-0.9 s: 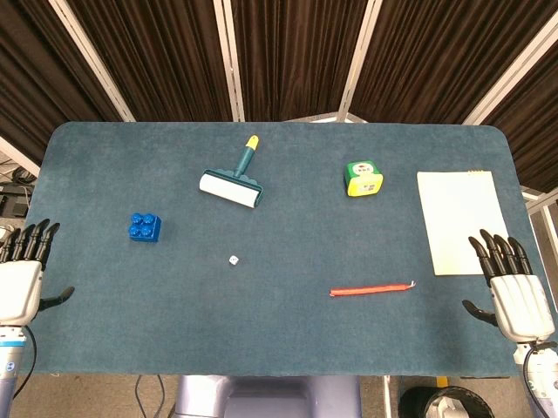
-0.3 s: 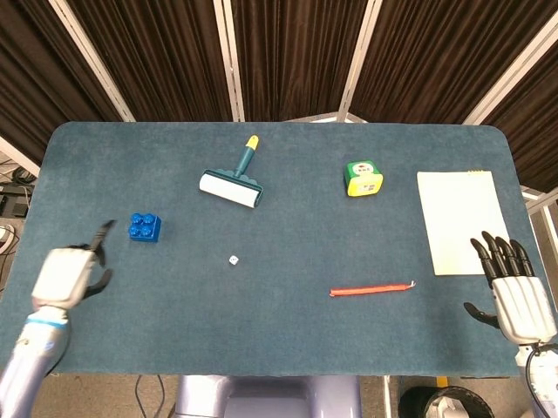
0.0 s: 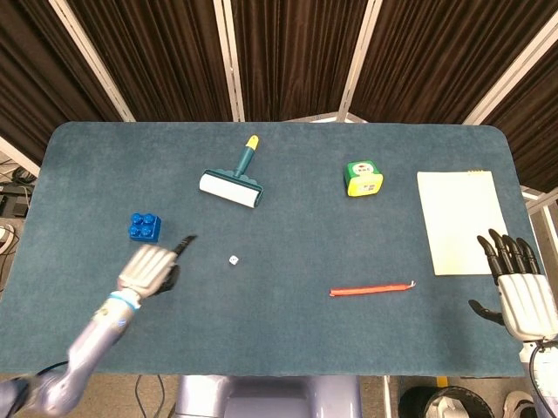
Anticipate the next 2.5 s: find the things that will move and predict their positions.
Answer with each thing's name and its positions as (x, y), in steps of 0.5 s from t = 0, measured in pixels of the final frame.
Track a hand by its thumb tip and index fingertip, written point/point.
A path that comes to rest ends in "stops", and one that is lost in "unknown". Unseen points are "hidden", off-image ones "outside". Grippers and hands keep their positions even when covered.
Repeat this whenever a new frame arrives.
left hand: (178, 266)/(195, 236) (209, 280)/(228, 254) (214, 281)/(230, 259) (206, 289)/(222, 269) (202, 282)/(220, 254) (160, 265)/(164, 215)

